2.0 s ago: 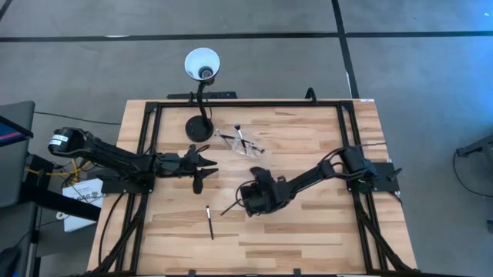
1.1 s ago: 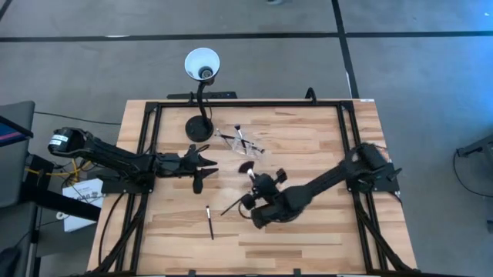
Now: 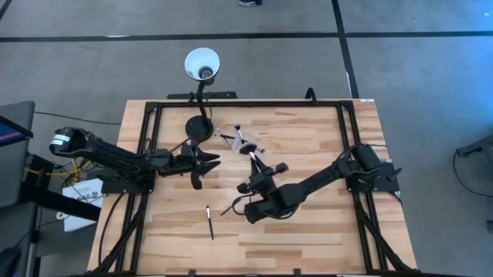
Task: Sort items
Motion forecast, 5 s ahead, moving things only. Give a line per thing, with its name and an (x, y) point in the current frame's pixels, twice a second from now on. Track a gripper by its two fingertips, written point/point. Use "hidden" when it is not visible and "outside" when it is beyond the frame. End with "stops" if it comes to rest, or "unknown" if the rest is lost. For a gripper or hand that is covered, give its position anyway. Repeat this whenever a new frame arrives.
large fluffy makeup brush: (254, 160) (236, 174) (234, 170) (233, 166) (229, 160) (225, 157) (224, 156) (227, 155) (228, 155) (224, 155) (222, 155)
robot's right gripper: (253, 157)/(255, 156) (235, 171)/(237, 169) (244, 176)/(246, 173) (236, 167)/(237, 165) (226, 160)/(227, 158) (221, 159)/(222, 156) (219, 157)/(220, 155) (225, 158)/(227, 156) (228, 149)/(230, 147) (221, 153)/(223, 151) (218, 159)/(219, 156)

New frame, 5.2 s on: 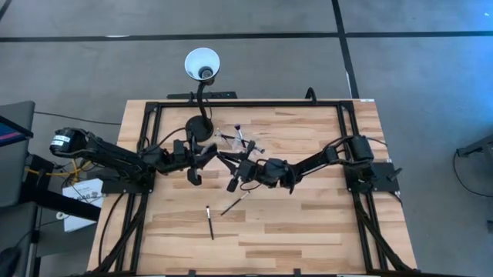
large fluffy makeup brush: (221, 155) (223, 146) (221, 136) (225, 141) stops
thin black makeup brush: (235, 203) (235, 203) (235, 203) (235, 203) (235, 203) (235, 203) (235, 203) (233, 200) (230, 197) (231, 194) (232, 191)
robot's left gripper: (217, 147)/(218, 151) (217, 143)/(217, 144) (216, 132)/(217, 132) (218, 134)/(220, 136) (217, 130)/(221, 137) (214, 152)/(214, 161) (215, 160)/(214, 169) (222, 182)/(221, 188) (225, 187)/(226, 194) stops
robot's right gripper: (218, 158)/(219, 155) (222, 153)/(226, 146) (242, 154)/(251, 145) (232, 176)/(237, 164) (231, 201)/(231, 190) (233, 201)/(231, 190) (238, 203)/(236, 195) (240, 198)/(239, 195) (233, 198)/(232, 197) (232, 194)/(232, 193) (233, 190)/(233, 190)

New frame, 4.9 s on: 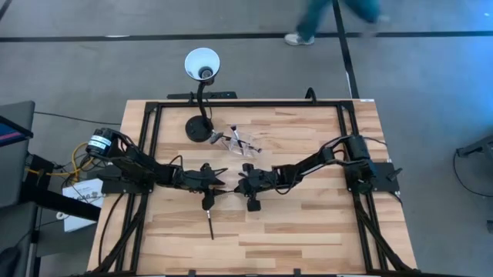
thin black makeup brush: (233, 192) (230, 189) (228, 187) (228, 181) (234, 172) (234, 175) (234, 176) (240, 174) (254, 145) (253, 144) (249, 144)
robot's left gripper: (225, 185)/(226, 192) (225, 186)/(226, 192) (226, 189)/(226, 189) (231, 183)/(231, 183) (234, 175)/(234, 176) (234, 177)/(234, 178) (234, 178)/(234, 179) (235, 176)/(234, 182) stops
robot's right gripper: (234, 192)/(234, 191) (231, 190)/(231, 190) (231, 187)/(231, 185) (243, 175)/(244, 169) (248, 175)/(248, 165) (238, 182)/(236, 174) (236, 175)/(235, 174) (236, 176)/(236, 175) (256, 140)/(256, 140) stops

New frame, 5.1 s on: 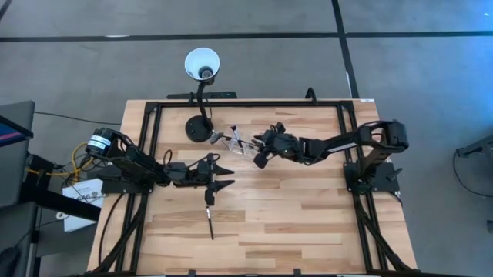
small black and silver makeup brush: (210, 222) (210, 222) (210, 222) (210, 219) (218, 209) (223, 208) (224, 204) (232, 190) (251, 165) (240, 168) (231, 170)
robot's left gripper: (235, 173)/(235, 181) (226, 209)/(222, 216) (214, 215)/(210, 222) (210, 212)/(207, 216) (216, 208)/(215, 209) (218, 207)/(217, 207) (218, 206)/(218, 206) (224, 192)/(224, 194) (225, 184)/(225, 187) (223, 169)/(224, 174) (225, 156)/(226, 166)
robot's right gripper: (252, 140)/(253, 138) (248, 158)/(250, 150) (246, 163)/(248, 156) (246, 163)/(247, 156) (234, 192)/(234, 185) (225, 209)/(226, 203) (224, 208)/(224, 205) (235, 194)/(235, 193) (254, 154)/(255, 153) (239, 166)/(239, 165) (227, 171)/(227, 170)

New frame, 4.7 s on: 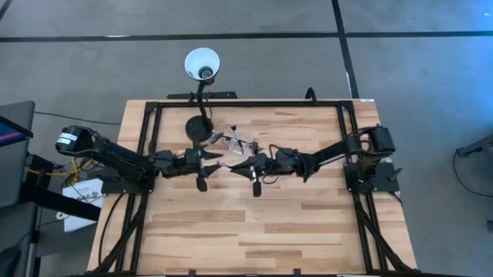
small black and silver makeup brush: (235, 168) (231, 170) (232, 168) (230, 168) (230, 168) (232, 150) (239, 142) (245, 146) stops
robot's left gripper: (223, 157)/(225, 164) (226, 158)/(226, 168) (226, 164)/(226, 174) (224, 161)/(224, 169) (225, 162)/(225, 164) (222, 140)/(223, 141) (246, 137)/(246, 138) (247, 144)/(247, 145) (246, 142)/(248, 148) (202, 143)/(203, 144) (185, 156)/(185, 156)
robot's right gripper: (231, 170)/(231, 169) (227, 171)/(227, 170) (228, 169)/(228, 168) (228, 170)/(228, 169) (228, 171)/(228, 168) (256, 154)/(257, 150) (257, 151)/(258, 147) (257, 149)/(259, 145) (257, 149)/(258, 145) (285, 157)/(286, 153) (298, 162)/(298, 158)

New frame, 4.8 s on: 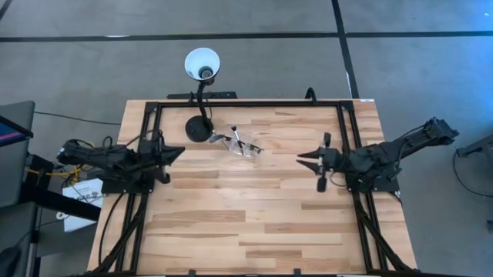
robot's left gripper: (185, 148)/(185, 148) (183, 148)/(183, 148) (189, 156)/(189, 156) (191, 158)/(191, 158) (193, 160)/(193, 160) stops
robot's right gripper: (296, 159)/(297, 155) (303, 154)/(304, 150) (310, 157)/(310, 153) (309, 162)/(309, 159) stops

